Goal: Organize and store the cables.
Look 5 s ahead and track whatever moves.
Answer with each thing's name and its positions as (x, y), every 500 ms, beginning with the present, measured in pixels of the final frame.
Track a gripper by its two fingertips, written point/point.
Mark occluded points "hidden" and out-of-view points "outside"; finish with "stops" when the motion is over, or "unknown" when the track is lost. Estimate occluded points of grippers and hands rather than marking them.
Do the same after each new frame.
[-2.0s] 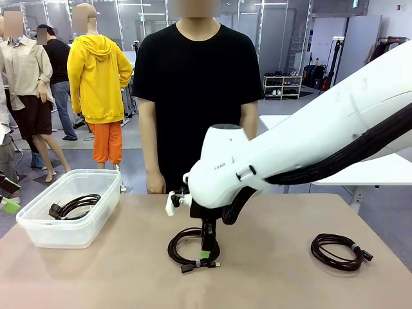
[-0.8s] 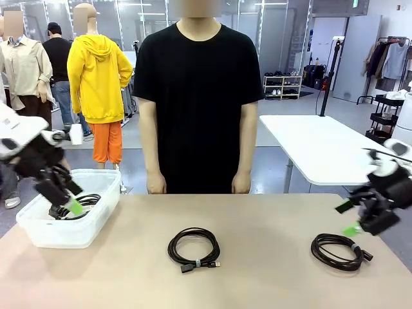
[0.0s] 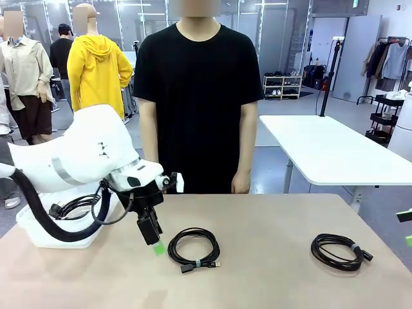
coiled black USB cable: (194, 248) (194, 248) (194, 248) (194, 248) (194, 248) (193, 248) (193, 248) (191, 243) (184, 218) (184, 210) (178, 204)
robot's left gripper: (162, 253)/(161, 235) (164, 254)/(164, 236) (167, 255)/(167, 236) (190, 259)/(184, 237) (201, 265)/(195, 244) (201, 268)/(198, 257) (200, 264)/(199, 259) (200, 261)/(199, 257) (188, 237)/(188, 233) (184, 229)/(185, 225) (183, 229)/(183, 224)

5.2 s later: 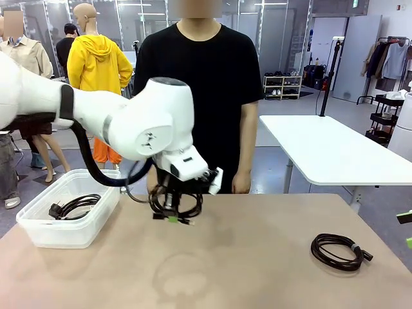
coiled black USB cable: (176, 201) (102, 167) (73, 172) (73, 186) (74, 199) (75, 202) stops
robot's left gripper: (170, 217)/(171, 213) (91, 186)/(94, 182) (62, 192)/(65, 188) (68, 206)/(71, 202) (69, 217)/(72, 212) (65, 219)/(76, 201) (64, 215)/(74, 196) (63, 215)/(74, 197) (63, 215)/(74, 197) (62, 204)/(70, 186) (52, 197)/(53, 180)

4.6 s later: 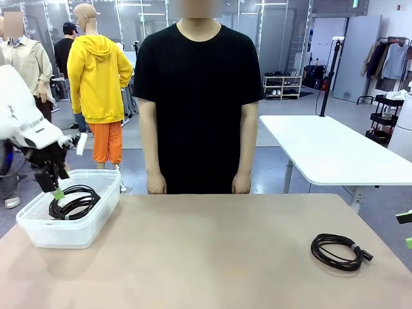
robot's left gripper: (60, 199)/(67, 180) (51, 199)/(50, 181) (52, 209)/(52, 186) (52, 208)/(51, 185) (25, 208)/(33, 182) (11, 214)/(23, 189) stops
robot's right gripper: (399, 221)/(409, 243) (399, 221)/(409, 243) (399, 221)/(409, 243) (399, 221)/(409, 243) (399, 221)/(409, 243) (399, 221)/(409, 243) (396, 215)/(403, 236) (370, 206)/(369, 223) (367, 218)/(358, 232) (365, 236)/(351, 246) (361, 246)/(343, 254)

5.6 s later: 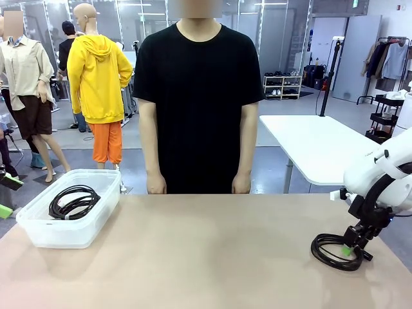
coiled black cable with grey strap: (339, 252) (339, 254) (333, 239) (326, 225) (288, 230) (243, 240) (205, 249) (198, 256) stops
robot's left gripper: (9, 214)/(20, 188) (9, 214)/(20, 188) (9, 214)/(20, 188) (9, 214)/(20, 188) (9, 214)/(21, 188) (9, 214)/(21, 188) (9, 214)/(20, 188) (9, 214)/(20, 188) (9, 214)/(20, 188) (10, 214)/(21, 187) (52, 201)/(62, 177)
robot's right gripper: (352, 252)/(352, 252) (354, 249)/(351, 251) (352, 241)/(349, 243) (340, 212)/(337, 215) (290, 210)/(287, 212) (241, 222)/(238, 225) (212, 237)/(209, 240) (215, 233)/(200, 245) (224, 221)/(206, 235) (253, 214)/(237, 229) (306, 215)/(293, 231)

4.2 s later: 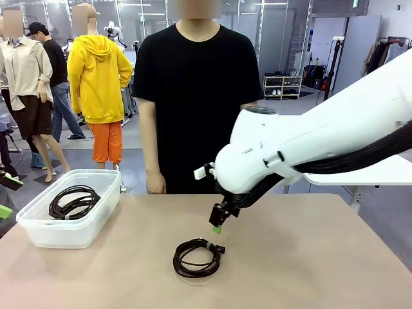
robot's left gripper: (9, 214)/(20, 188) (21, 208)/(32, 183) (78, 199)/(86, 176) (139, 205)/(143, 182) (177, 219)/(180, 197) (180, 218)/(183, 196) (183, 218)/(186, 196) (198, 228)/(204, 207) (204, 241)/(208, 221) (209, 251)/(212, 239) (209, 248)/(211, 241)
robot's right gripper: (233, 218)/(216, 231) (272, 214)/(257, 228) (328, 216)/(314, 231) (387, 219)/(380, 232) outside stops

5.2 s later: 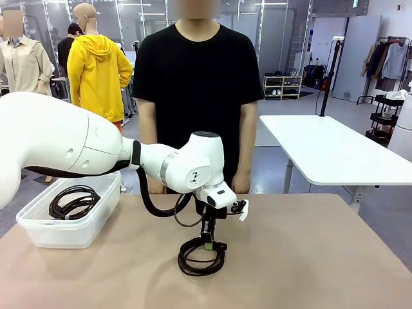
coiled black cable with grey strap: (202, 256) (200, 237) (199, 218) (196, 214) (176, 205) (112, 182) (74, 183) (65, 188) (66, 196) (69, 203) (70, 208)
robot's left gripper: (209, 248)/(211, 241) (209, 222)/(210, 219) (201, 201)/(202, 197) (201, 202)/(202, 199) (184, 192)/(186, 189) (121, 166)/(124, 163) (81, 169)/(84, 166) (73, 174)/(75, 171) (77, 178)/(80, 175) (71, 193)/(79, 184) (67, 191)/(83, 172)

